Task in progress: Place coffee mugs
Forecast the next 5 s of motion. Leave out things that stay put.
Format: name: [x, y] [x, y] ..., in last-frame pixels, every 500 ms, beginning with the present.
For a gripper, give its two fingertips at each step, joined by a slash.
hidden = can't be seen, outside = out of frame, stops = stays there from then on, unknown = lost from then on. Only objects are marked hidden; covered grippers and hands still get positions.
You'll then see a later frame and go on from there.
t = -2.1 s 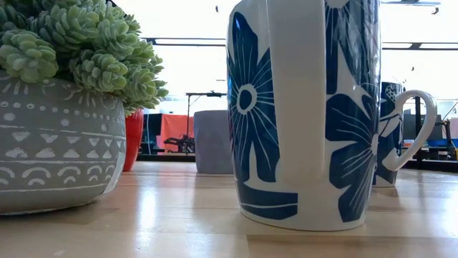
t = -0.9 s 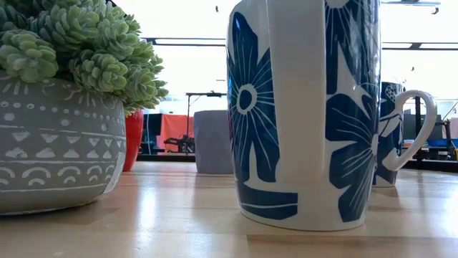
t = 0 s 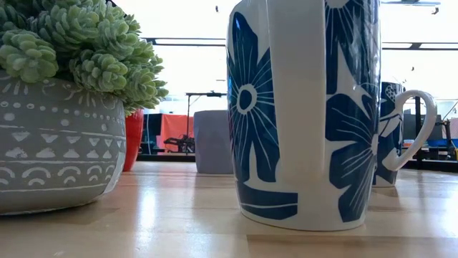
red mug: [116, 135] [116, 135] [116, 135] [116, 135] [116, 135] [116, 135] [116, 135] [116, 135] [116, 135] [125, 125] [139, 108]
left gripper: outside outside outside outside outside [138, 6]/[97, 9] [146, 20]/[97, 25] [126, 51]/[85, 52] [126, 88]/[94, 88] [136, 98]/[111, 98] [148, 89]/[128, 89]
right gripper: outside outside outside outside outside [372, 25]/[386, 24] [369, 56]/[383, 59] [370, 59]/[385, 62] [372, 61]/[385, 65] [374, 63]/[388, 68] [376, 64]/[391, 72]

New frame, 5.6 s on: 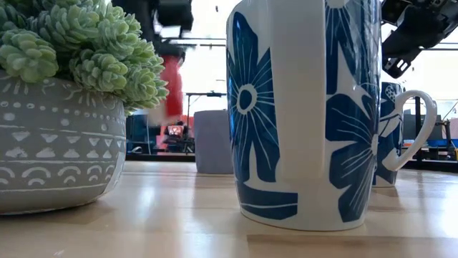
left gripper: [163, 77]/[149, 77] [217, 85]/[203, 85] [272, 92]/[257, 92] [295, 106]/[281, 106] [301, 115]/[286, 115] [301, 119]/[286, 119] [302, 122]/[288, 122] [302, 122]/[288, 122] [302, 122]/[288, 122] [304, 122]/[285, 122] [306, 122]/[282, 122]
right gripper: [379, 66]/[396, 77] [380, 58]/[397, 72] [381, 50]/[399, 67] stops

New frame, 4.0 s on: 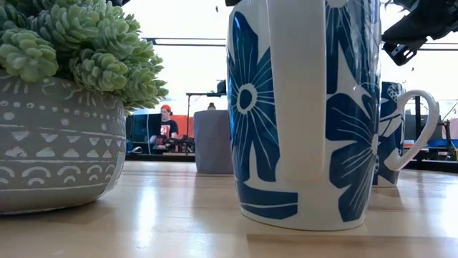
left gripper: [302, 122]/[288, 122] [304, 122]/[285, 122] [306, 122]/[282, 122] [308, 121]/[278, 121] [303, 111]/[271, 111] [276, 70]/[242, 71] [247, 32]/[215, 35] [131, 13]/[97, 14] outside outside outside
right gripper: [381, 48]/[399, 65] [382, 48]/[400, 65] [382, 47]/[400, 65] [383, 47]/[400, 64] [383, 47]/[400, 64] [382, 46]/[399, 64] [380, 44]/[394, 59] [371, 34]/[385, 39] outside outside outside

